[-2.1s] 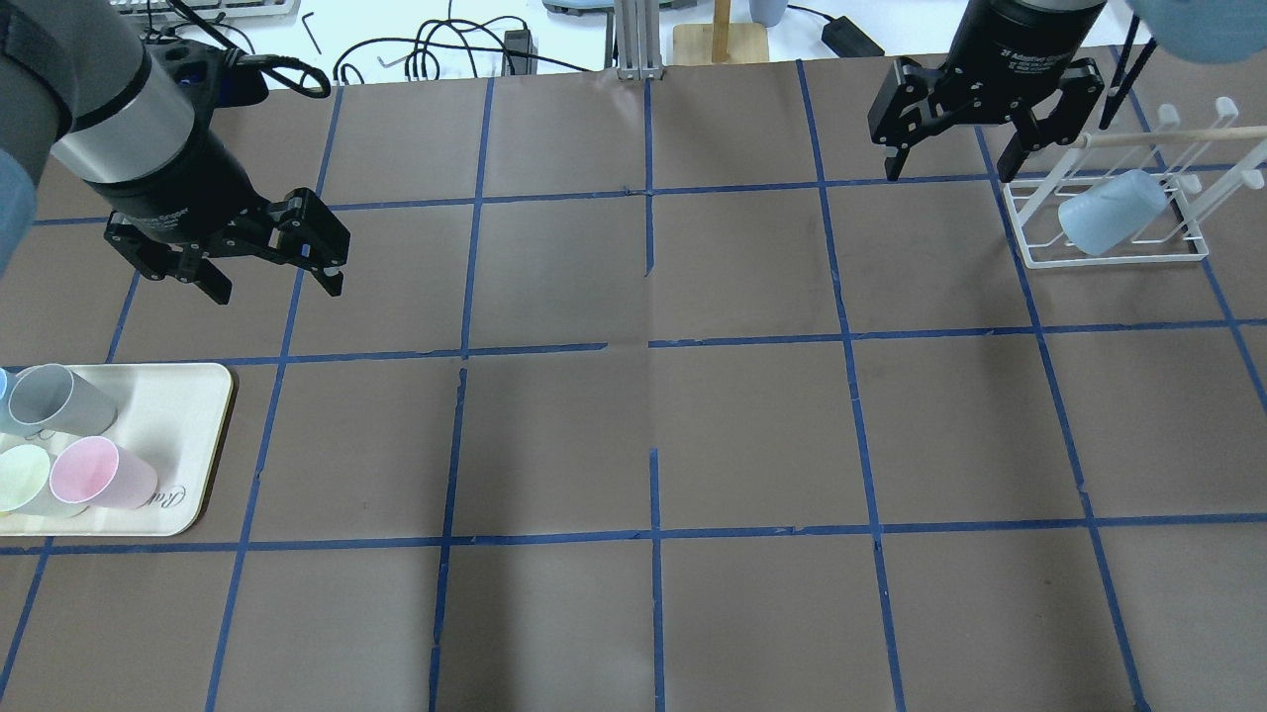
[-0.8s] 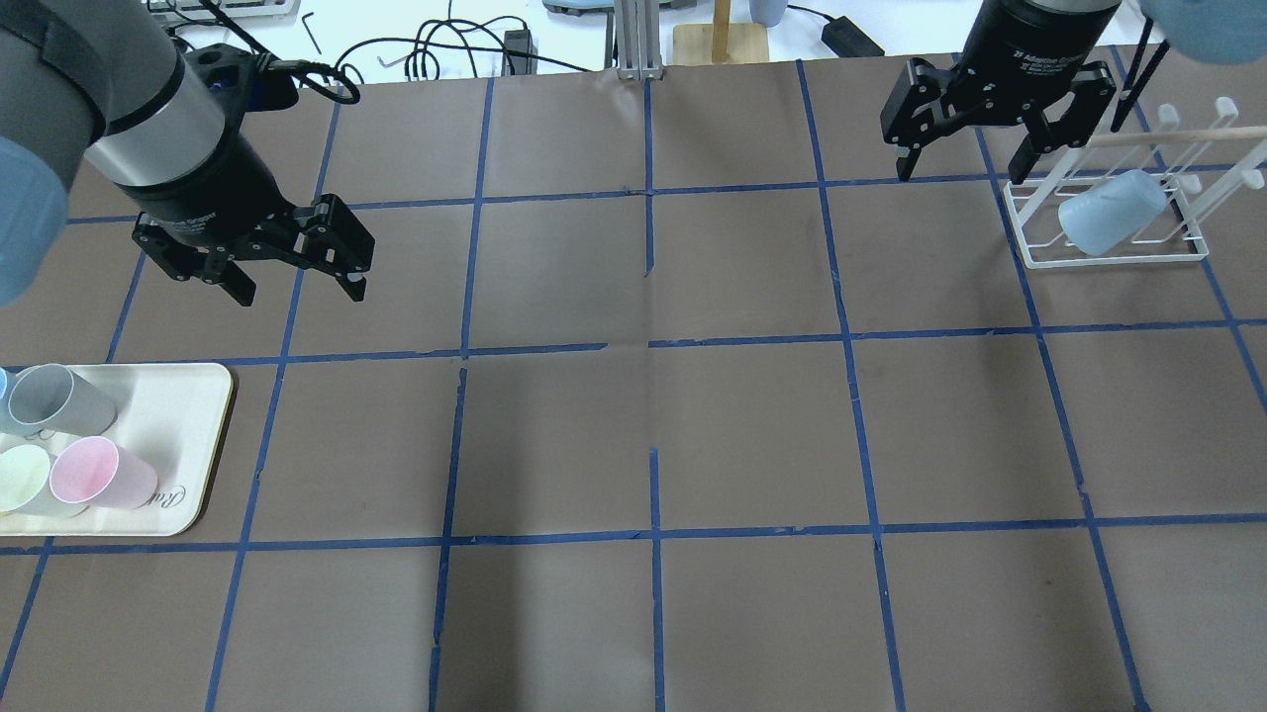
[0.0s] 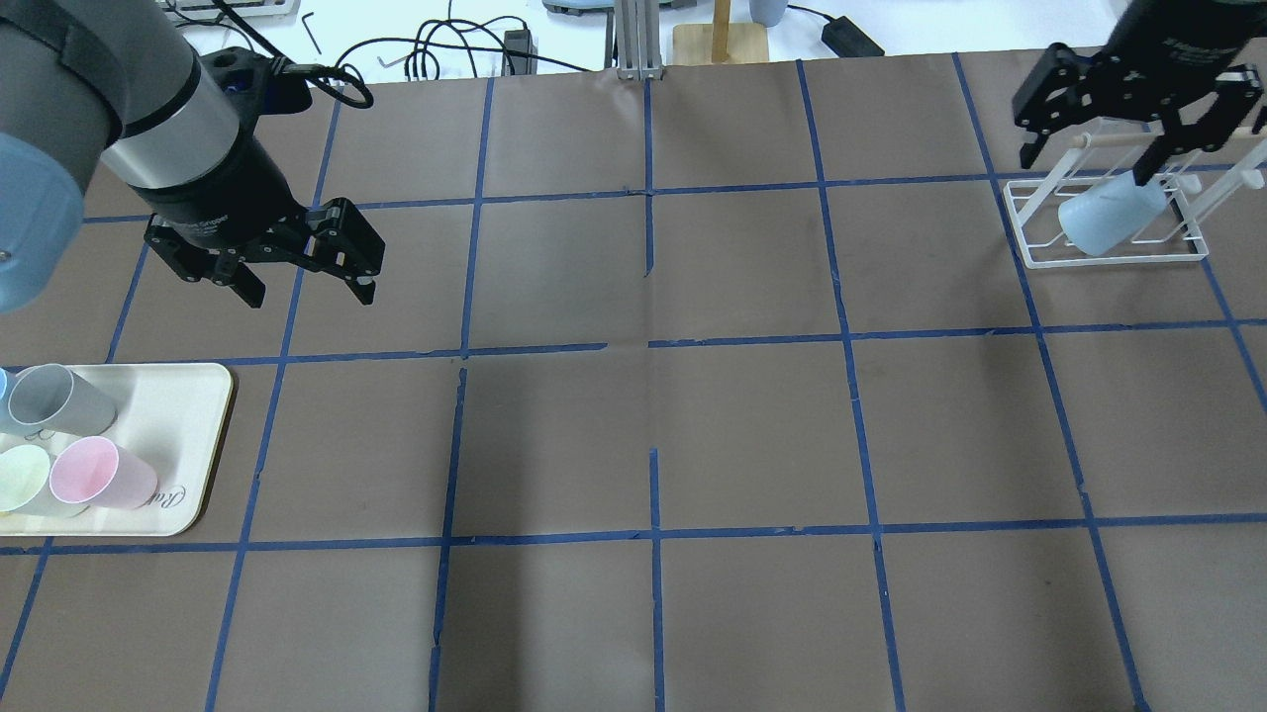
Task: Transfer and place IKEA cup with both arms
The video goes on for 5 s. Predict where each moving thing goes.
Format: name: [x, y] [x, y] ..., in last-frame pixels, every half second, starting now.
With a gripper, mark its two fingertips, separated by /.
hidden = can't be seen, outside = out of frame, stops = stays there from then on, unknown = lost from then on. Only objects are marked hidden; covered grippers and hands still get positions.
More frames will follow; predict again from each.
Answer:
robot's right gripper: [1031, 164]/[1136, 178] [1136, 164]/[1236, 182] [1186, 181]/outside [1165, 185]/[1234, 203] [1135, 192]/[1200, 210] [1113, 194]/[1174, 215] [1109, 193]/[1169, 213] [1109, 192]/[1167, 213] [1110, 194]/[1158, 212] [1112, 194]/[1153, 209] [1123, 185]/[1166, 200]

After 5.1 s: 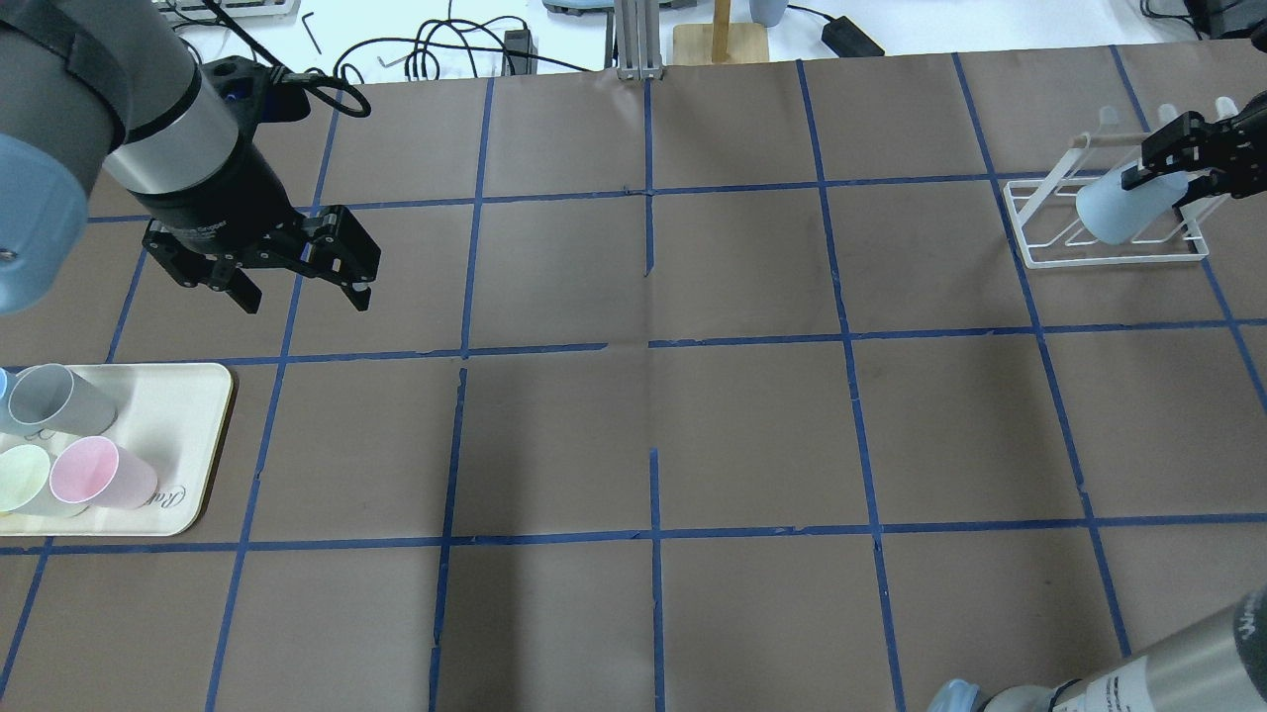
light blue cup: [1130, 200] [1152, 195] [1047, 170] [866, 149] [711, 164] [645, 195] [619, 199] [606, 196] [606, 196] [615, 211] [606, 214]
robot's left gripper: [262, 305]/[361, 302] [279, 308]/[376, 300] [371, 271]/[447, 232] [450, 231]/[486, 151] [500, 203]/[495, 103] [507, 172]/[486, 69] [522, 172]/[500, 66] [562, 181]/[543, 70] [599, 198]/[579, 84] [627, 198]/[610, 93] [619, 184]/[603, 93]
robot's right gripper: [1129, 182]/[1173, 197] [1161, 176]/[1213, 191] [1080, 150]/[1136, 156] [840, 125]/[885, 128] [723, 169]/[751, 161] [663, 213]/[684, 198] [638, 209]/[655, 192] [632, 207]/[648, 190] [631, 208]/[647, 191] [637, 205]/[656, 186] [649, 193]/[669, 181]

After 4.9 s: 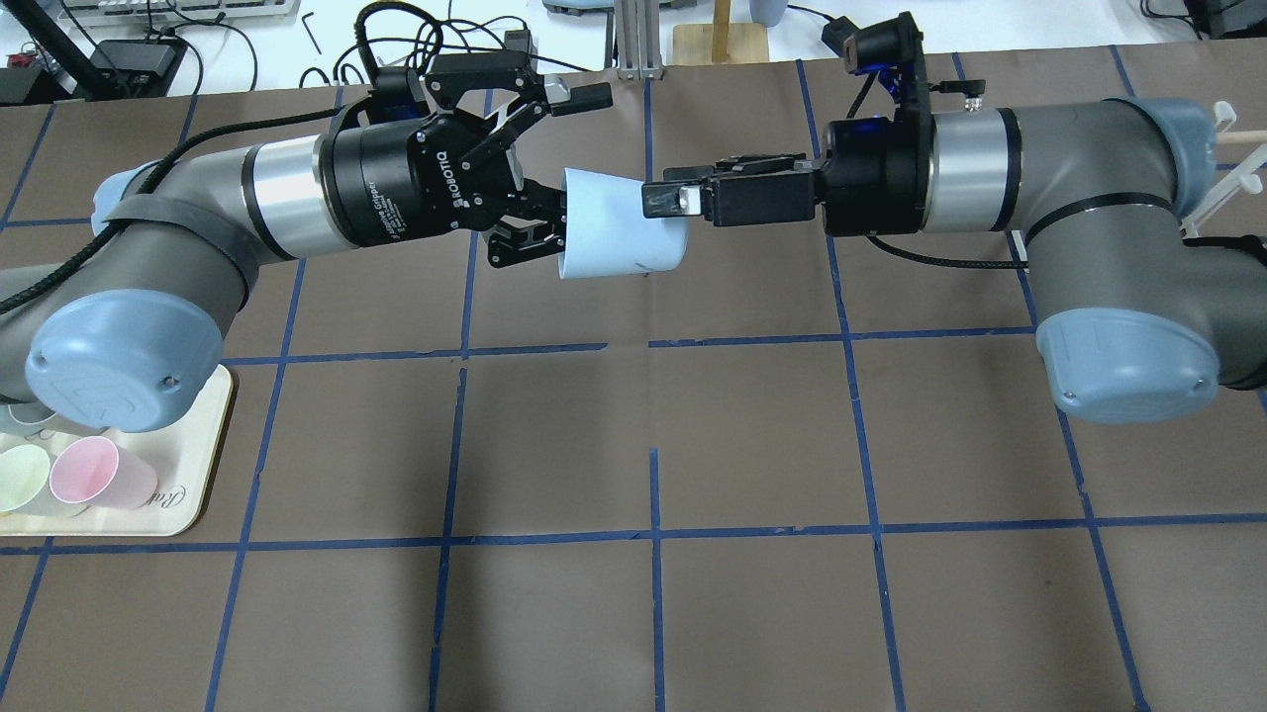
light blue cup: [622, 223] [568, 193] [515, 182] [450, 224] [332, 307] [205, 365] [94, 384] [83, 378] [103, 387] [115, 384] [125, 396]
robot's left gripper: [627, 187]/[613, 97] [565, 161]/[546, 77] [506, 137]/[505, 129] [452, 169]/[452, 165] [364, 278]/[366, 276] [220, 364]/[223, 363] [120, 382]/[123, 383] [118, 367]/[121, 367] [134, 380]/[136, 380] [144, 377]/[146, 377] [153, 388]/[156, 388]
robot's right gripper: [643, 198]/[664, 184] [678, 186]/[700, 177] [724, 250]/[763, 231] [852, 289]/[914, 251] [948, 243]/[1033, 213] [909, 191]/[1011, 190] [906, 201]/[1011, 203] stops

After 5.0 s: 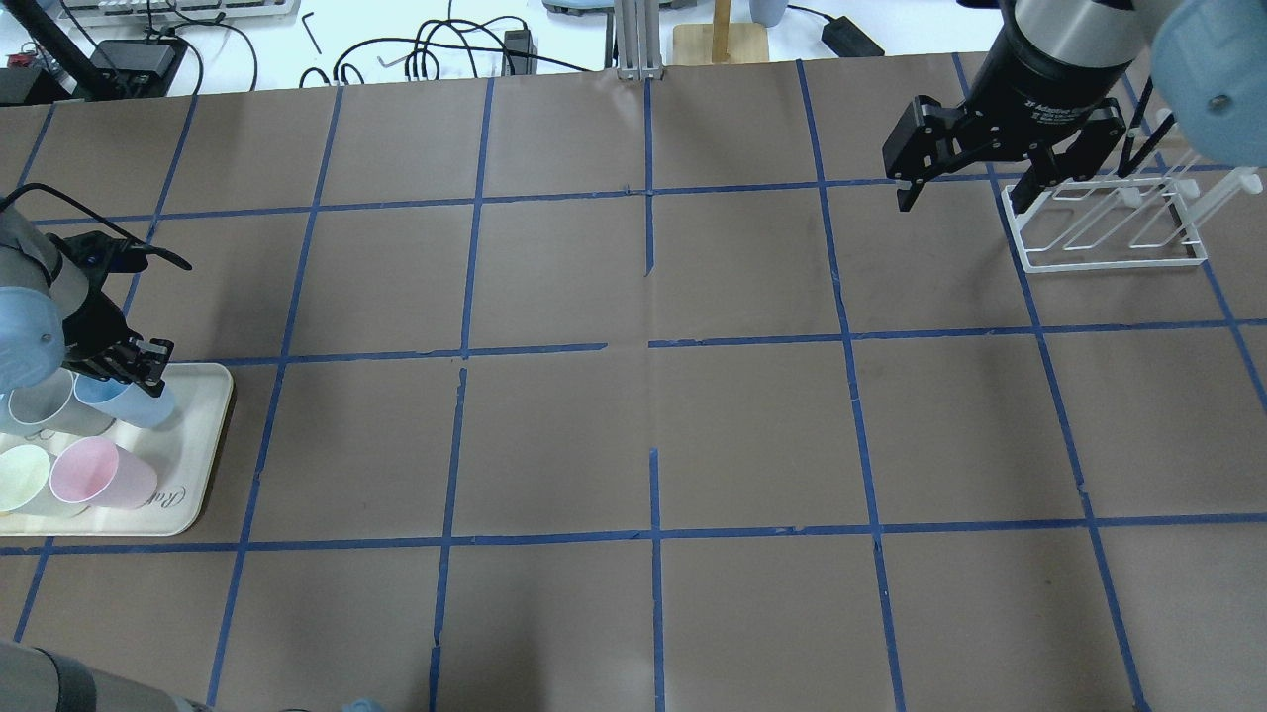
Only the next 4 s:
robot's left gripper: [153, 388]/[156, 388] [122, 392]/[165, 393] [70, 370]/[150, 373] [116, 306]/[205, 299] [233, 280]/[332, 282] [251, 318]/[355, 322] stops

